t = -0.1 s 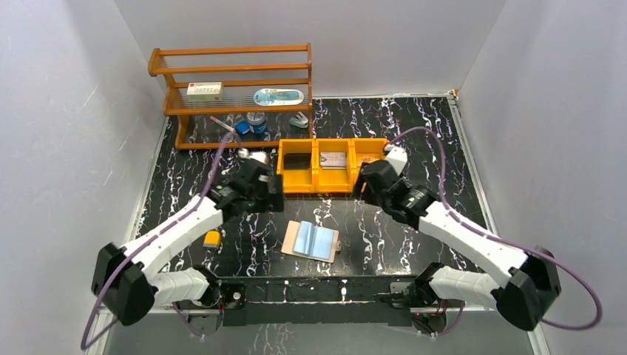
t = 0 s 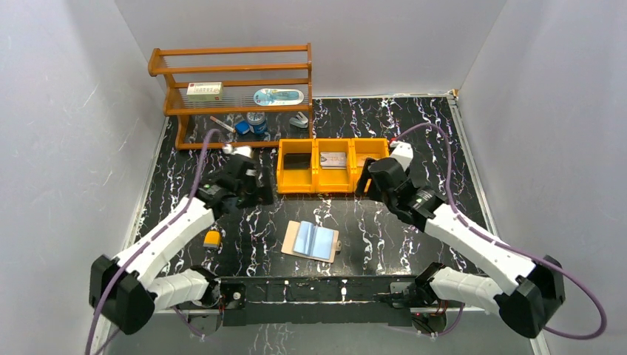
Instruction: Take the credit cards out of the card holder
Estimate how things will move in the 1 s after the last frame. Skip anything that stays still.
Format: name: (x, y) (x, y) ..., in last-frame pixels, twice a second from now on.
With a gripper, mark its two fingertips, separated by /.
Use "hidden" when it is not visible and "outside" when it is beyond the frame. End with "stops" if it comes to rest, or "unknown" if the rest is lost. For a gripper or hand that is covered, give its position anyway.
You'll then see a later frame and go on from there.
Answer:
robot's left gripper: (241, 200)/(271, 197) (194, 185)/(225, 173) (178, 170)/(211, 156)
robot's right gripper: (358, 182)/(381, 187) (361, 161)/(391, 160) (366, 161)/(396, 161)

